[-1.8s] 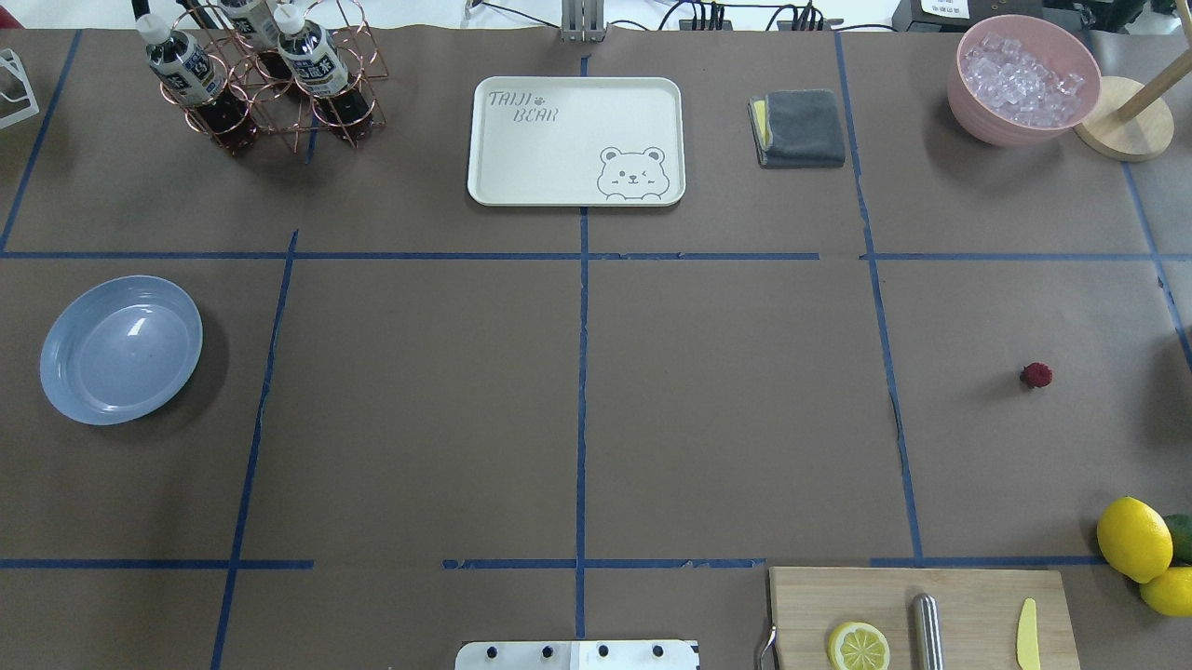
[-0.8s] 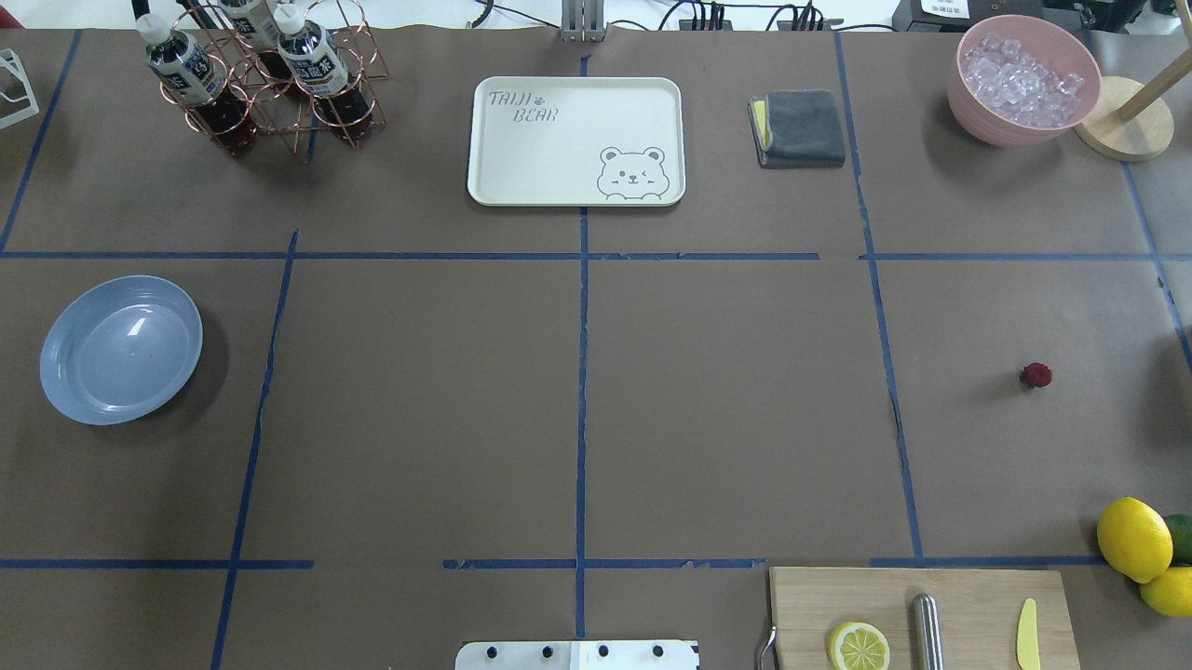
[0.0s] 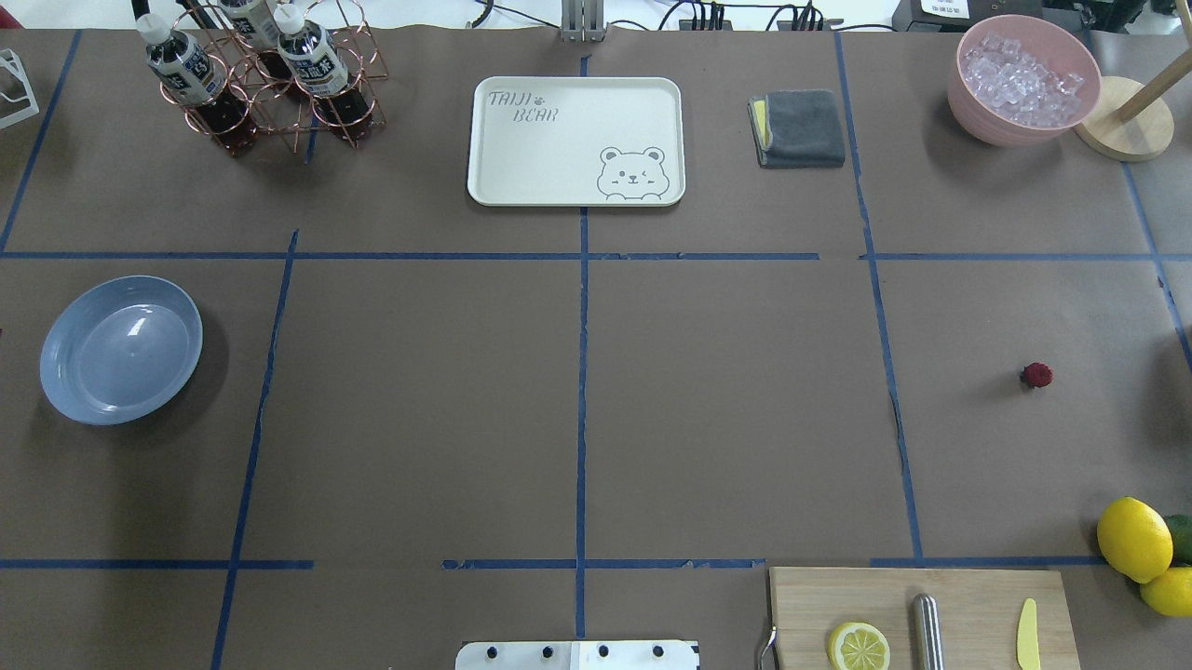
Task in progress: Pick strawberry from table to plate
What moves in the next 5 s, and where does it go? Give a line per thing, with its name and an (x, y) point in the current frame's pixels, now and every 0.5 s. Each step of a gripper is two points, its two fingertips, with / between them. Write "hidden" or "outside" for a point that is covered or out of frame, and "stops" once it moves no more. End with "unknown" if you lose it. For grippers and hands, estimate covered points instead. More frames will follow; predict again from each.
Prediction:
blue plate: (121, 350) (121, 350) (130, 343) (139, 335) (149, 327) (299, 281) (489, 276) (578, 330) (582, 352) (581, 361) (579, 367)
robot's left gripper: outside (2, 350)/(61, 350) (17, 340)/(69, 340) (50, 339)/(55, 339) (68, 333)/(70, 333) (169, 253)/(172, 252) (409, 306)/(412, 305) (508, 366)/(511, 365) (505, 382)/(508, 380) (493, 380)/(520, 367) (448, 349)/(515, 316)
robot's right gripper: outside outside outside outside outside outside outside (1096, 243)/(1163, 251) (1077, 246)/(1143, 255) (1057, 255)/(1124, 262) (1022, 298)/(1089, 302)

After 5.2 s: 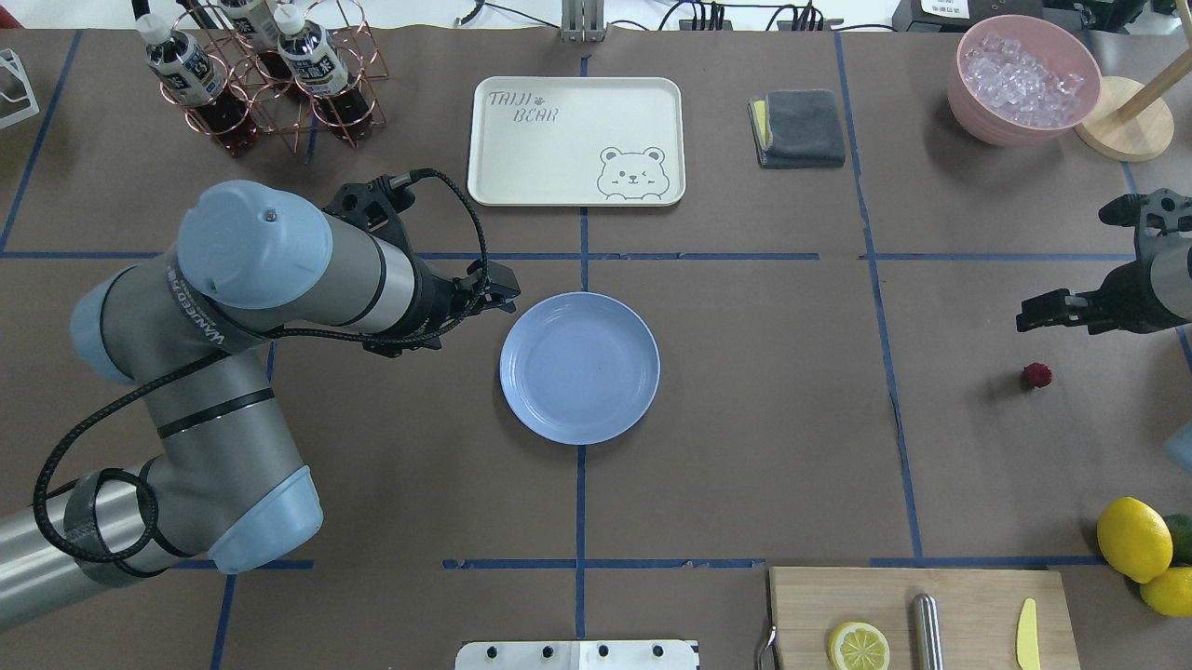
red strawberry: (1036, 376) (1036, 376) (1035, 375) (1007, 354) (980, 333) (923, 318) (762, 328) (654, 346) (601, 358) (586, 360) (583, 359)
robot's left gripper: (440, 339)/(507, 307) (435, 335)/(503, 302) (433, 333)/(501, 301) (433, 333)/(501, 301) (418, 316)/(486, 284) (304, 238)/(377, 216) (151, 184)/(233, 181) outside/(86, 166) outside/(25, 159) stops
robot's right gripper: (1019, 324)/(1085, 326) (1012, 365)/(1075, 365) (1016, 370)/(1053, 369) (1020, 368)/(1043, 368) (1002, 349)/(1024, 348) (915, 298)/(939, 298) (745, 319)/(770, 321) (633, 337)/(658, 338) (588, 357)/(612, 358) (569, 354)/(593, 355) (567, 354)/(592, 354)

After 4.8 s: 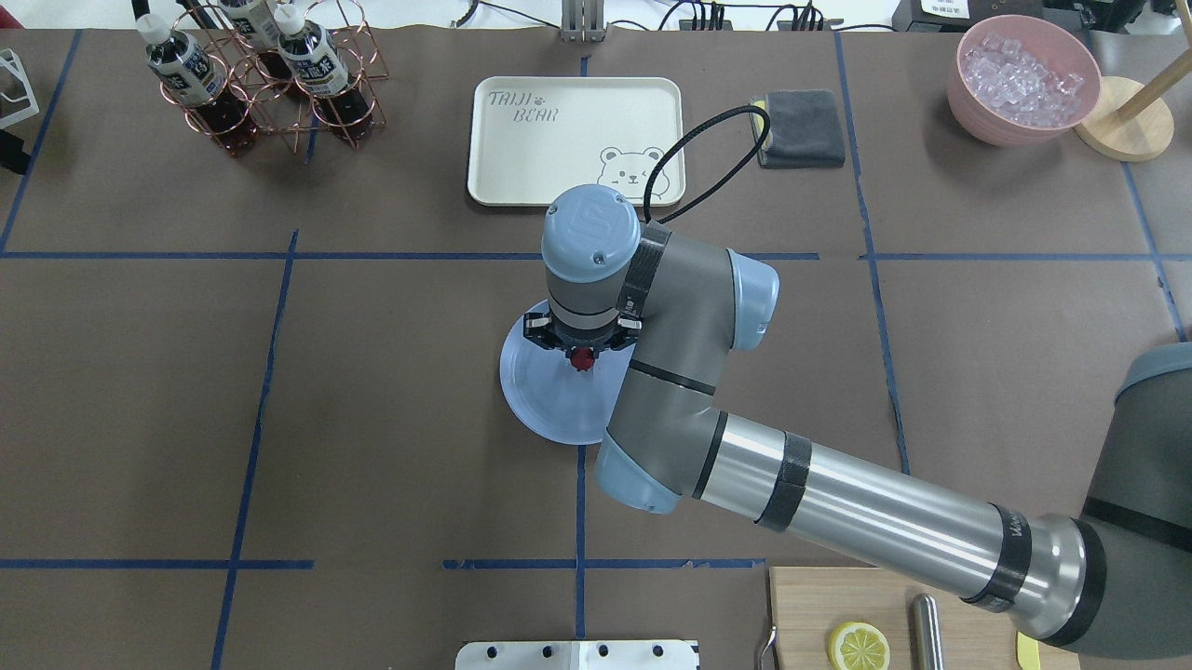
robot's left gripper: outside/(19, 164) outside/(20, 165) outside/(17, 165) outside outside outside outside outside stops
robot's right gripper: (569, 353)/(592, 353) (539, 343)/(595, 345) (555, 261)/(634, 271) (801, 203)/(886, 200) (1113, 224)/(1190, 208) outside outside outside stops

